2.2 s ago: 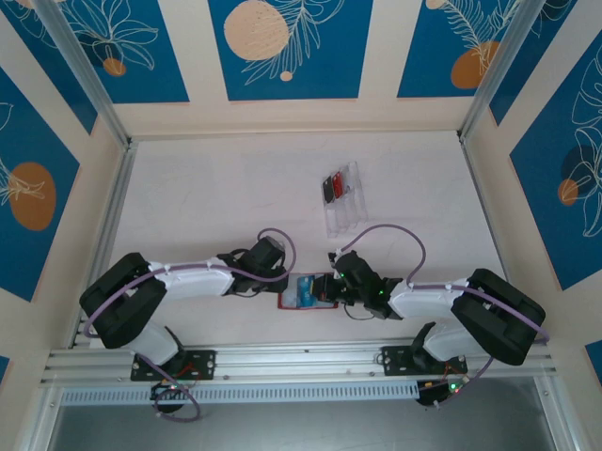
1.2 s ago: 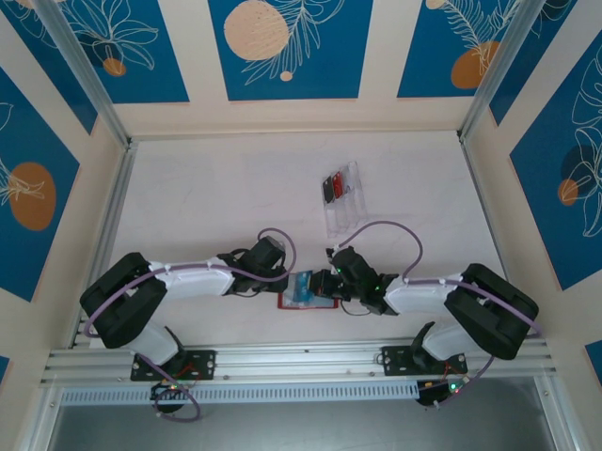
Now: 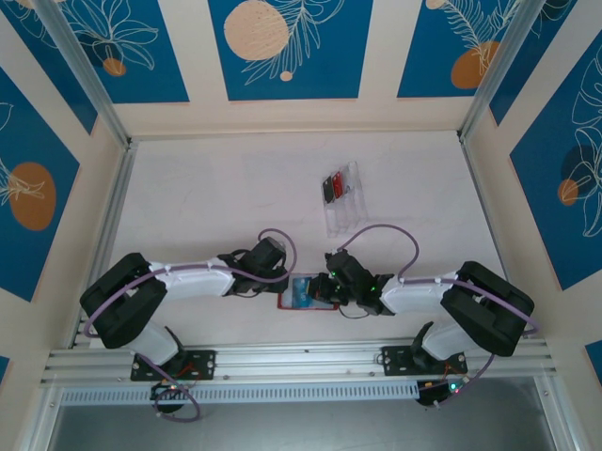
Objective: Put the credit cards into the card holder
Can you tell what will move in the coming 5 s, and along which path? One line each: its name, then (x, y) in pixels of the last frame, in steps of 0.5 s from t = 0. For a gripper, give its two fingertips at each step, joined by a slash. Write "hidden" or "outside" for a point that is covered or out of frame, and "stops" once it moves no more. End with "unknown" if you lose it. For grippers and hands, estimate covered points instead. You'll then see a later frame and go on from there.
robot's left gripper: (279, 281)/(285, 282) (279, 281)/(285, 282) (279, 281)/(285, 282) (277, 281)/(284, 282) (268, 286)/(272, 286) (272, 290)/(273, 290) stops
robot's right gripper: (310, 288)/(311, 289) (312, 286)/(312, 286) (308, 286)/(308, 286) (304, 286)/(304, 286) (300, 286)/(301, 286) (297, 286)/(302, 287) (298, 289)/(309, 290) (313, 287)/(314, 287) (312, 288)/(312, 288) (302, 291)/(303, 291) (312, 279)/(319, 278)

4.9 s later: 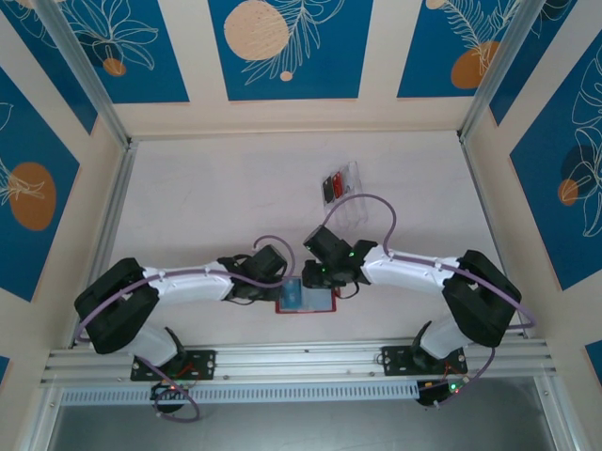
robot's right gripper: (308, 280)/(314, 280) (318, 285)/(328, 284) (322, 284)/(325, 283) (327, 284)/(328, 283) (323, 283)/(323, 283) (316, 281)/(318, 281) (316, 284)/(324, 283) (312, 285)/(324, 283) (323, 279)/(335, 279) (316, 280)/(327, 278) (318, 281)/(321, 281)

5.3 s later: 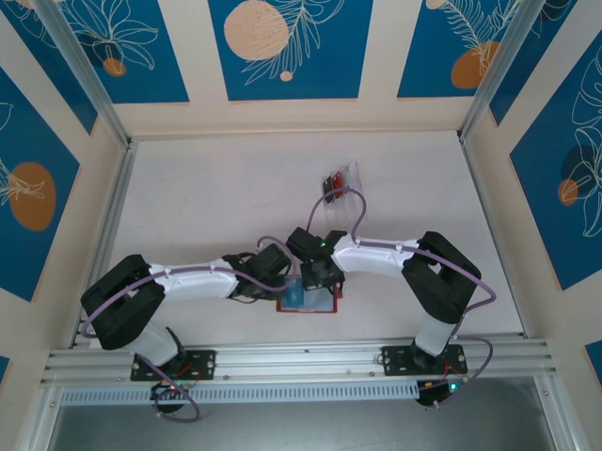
red card holder: (307, 294) (307, 294) (307, 296) (311, 296) (311, 296) (311, 296) (315, 288) stops
robot's left gripper: (274, 291)/(276, 291) (275, 291)/(277, 291) (274, 291)/(277, 291) (273, 290)/(281, 291) (281, 286)/(295, 289) (283, 288)/(294, 290) (285, 286)/(295, 288) (287, 285)/(297, 287) stops
robot's right gripper: (319, 281)/(320, 281) (307, 276)/(307, 276) (287, 280)/(294, 279) (288, 270)/(298, 269) (317, 293)/(317, 293) (314, 290)/(315, 290) (310, 274)/(315, 273) (322, 192)/(332, 192) (338, 171)/(349, 171) (342, 171)/(352, 170) (345, 175)/(351, 175)

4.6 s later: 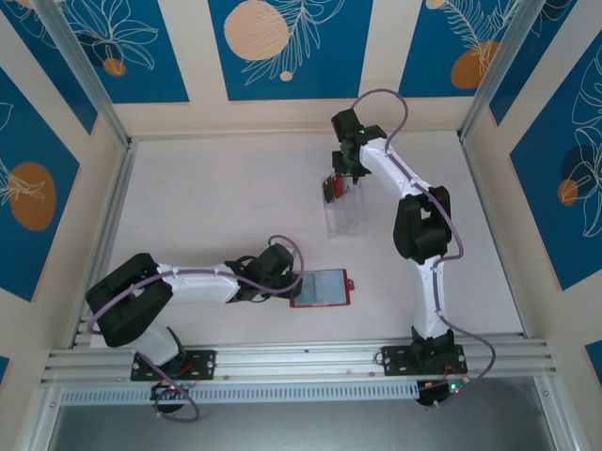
white patterned credit card: (345, 181) (345, 181) (344, 180) (342, 173) (336, 182) (327, 246) (327, 261) (327, 276) (324, 279) (320, 280) (321, 289)
robot's right gripper: (343, 172)/(353, 171) (345, 175)/(350, 175) (344, 175)/(344, 175) (344, 166)/(345, 166) (341, 166)/(342, 166) (329, 247)/(330, 247) (332, 269)/(332, 270) (333, 276)/(333, 276) (329, 275)/(329, 276) (324, 276)/(325, 277) (327, 285)/(327, 285)

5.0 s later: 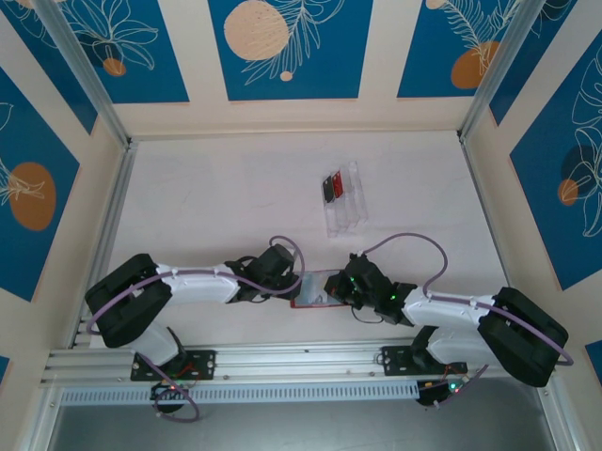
white patterned credit card: (321, 289) (319, 289) (318, 288) (313, 287) (309, 286) (310, 285) (310, 285) (305, 284) stops
robot's right gripper: (327, 285)/(327, 285) (327, 287)/(327, 287) (325, 285)/(326, 285) (319, 284)/(320, 284) (313, 282)/(314, 282) (315, 279)/(316, 279) (313, 281)/(314, 281) (308, 280)/(309, 280) stops

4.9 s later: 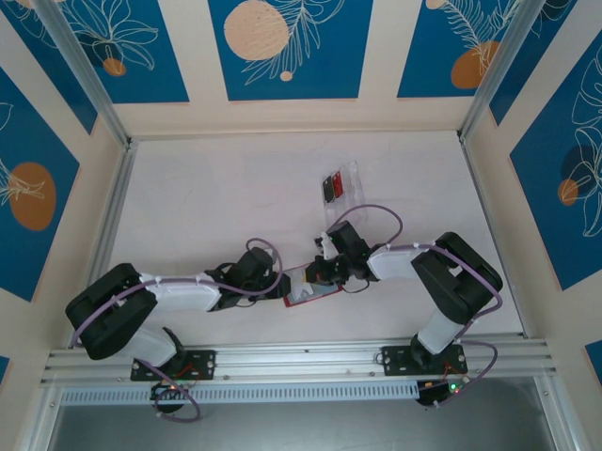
red card holder: (311, 282) (311, 286) (310, 289) (310, 291) (309, 292) (308, 291) stops
white patterned credit card: (301, 284) (298, 287) (295, 290) stops
robot's right gripper: (305, 280)/(305, 280) (302, 281)/(302, 281) (299, 289)/(305, 289) (306, 288)/(309, 288) (306, 291)/(307, 291) (301, 290)/(302, 290) (301, 272)/(304, 271) (317, 284)/(326, 281) (317, 282)/(318, 282) (311, 281)/(312, 281) (298, 281)/(305, 281)

